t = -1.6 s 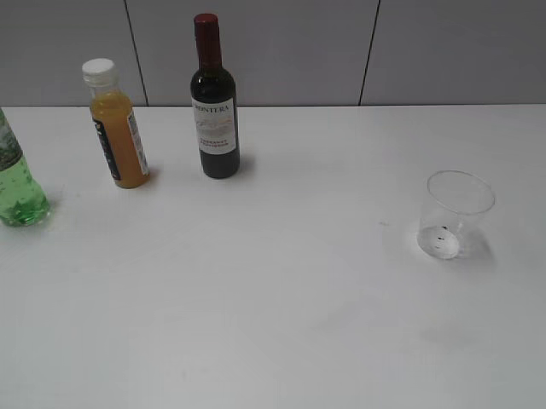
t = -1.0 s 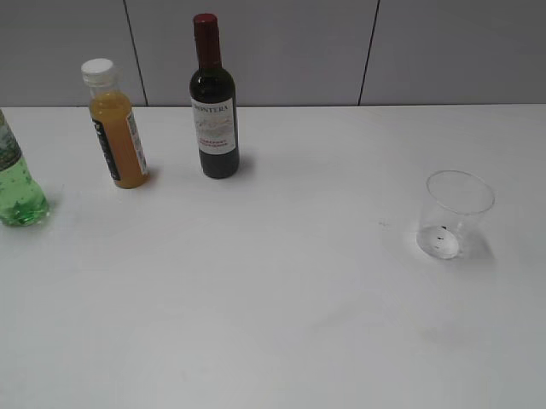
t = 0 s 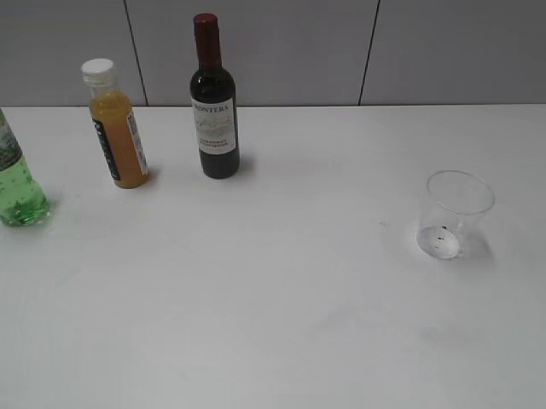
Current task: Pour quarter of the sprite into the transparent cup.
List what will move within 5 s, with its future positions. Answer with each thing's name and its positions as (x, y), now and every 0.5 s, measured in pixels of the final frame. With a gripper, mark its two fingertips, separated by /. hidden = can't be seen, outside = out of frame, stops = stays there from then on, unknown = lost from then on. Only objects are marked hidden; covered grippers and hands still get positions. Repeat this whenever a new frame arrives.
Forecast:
robot's right gripper: outside outside outside outside outside outside (483, 181)/(544, 168) (477, 198)/(537, 187) (461, 226)/(517, 218) (457, 256)/(511, 247) (448, 241)/(500, 233)

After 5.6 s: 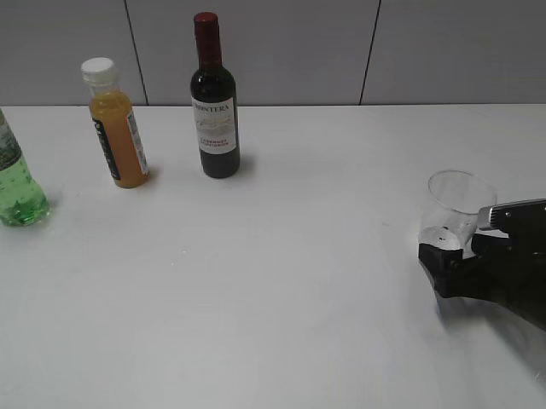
transparent plastic cup: (454, 215) (450, 214) (434, 211) (418, 208) (375, 211) (301, 220) (227, 228) (204, 240) (205, 247) stops
robot's right gripper: (430, 249)/(478, 241) (421, 234)/(467, 226) (423, 229)/(459, 224) (401, 225)/(433, 211) (316, 244)/(339, 215) (204, 247)/(219, 207) (179, 275)/(188, 236) (183, 284)/(191, 247) (185, 296)/(195, 247) (225, 287)/(233, 240) (265, 254)/(275, 206)

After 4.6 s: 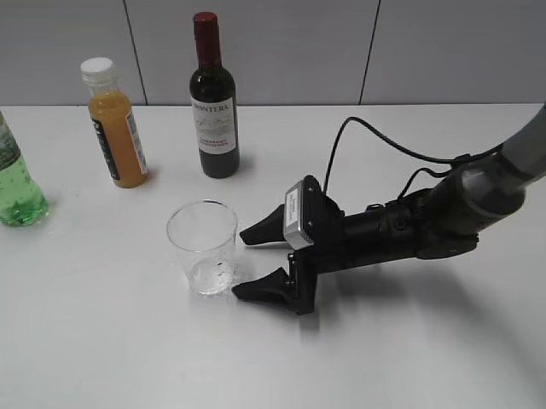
robot's right gripper: (235, 288)/(243, 240) (274, 240)/(285, 193) (342, 148)/(376, 114) (451, 81)/(503, 66) (521, 93)/outside outside outside outside outside outside outside

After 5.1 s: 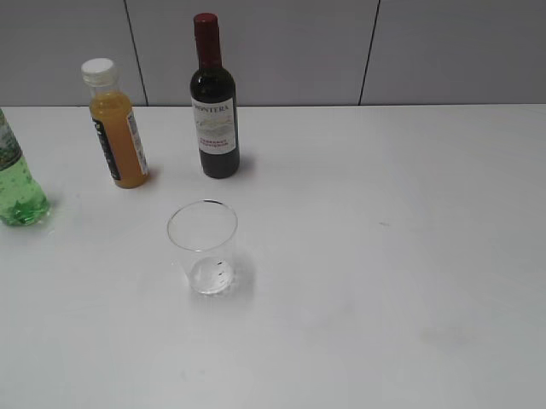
robot's left gripper: outside outside outside outside outside outside outside outside/(3, 138) outside/(6, 156) outside/(20, 151) outside/(29, 139)

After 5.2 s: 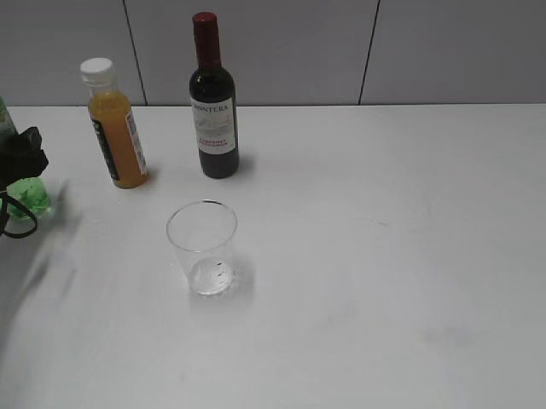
green Sprite bottle: (12, 157) (12, 155) (1, 177) hidden hidden (5, 167) (8, 166) (48, 171) (80, 175) (88, 179) (91, 182)
robot's left gripper: outside/(31, 142) outside/(25, 143) outside/(1, 158) outside outside outside/(14, 197) outside/(9, 189) (12, 186)/(51, 215) (36, 163)/(68, 196) (44, 161)/(70, 196) (46, 160)/(67, 197)

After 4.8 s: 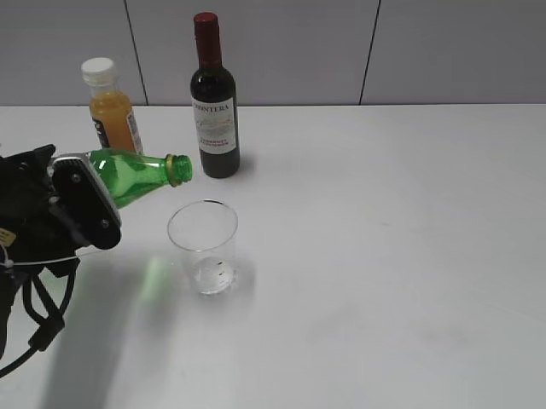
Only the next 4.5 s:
green Sprite bottle: (90, 181) (92, 183) (90, 185) (90, 185) (90, 178) (88, 163) (80, 150) (49, 140) (12, 156) (9, 149)
robot's left gripper: (45, 160)/(68, 197) (47, 160)/(67, 197) (43, 159)/(60, 197) (43, 159)/(60, 197) (43, 159)/(69, 194) (61, 158)/(101, 185) (68, 164)/(113, 176) (50, 153)/(93, 157) outside/(29, 143) outside/(22, 132)

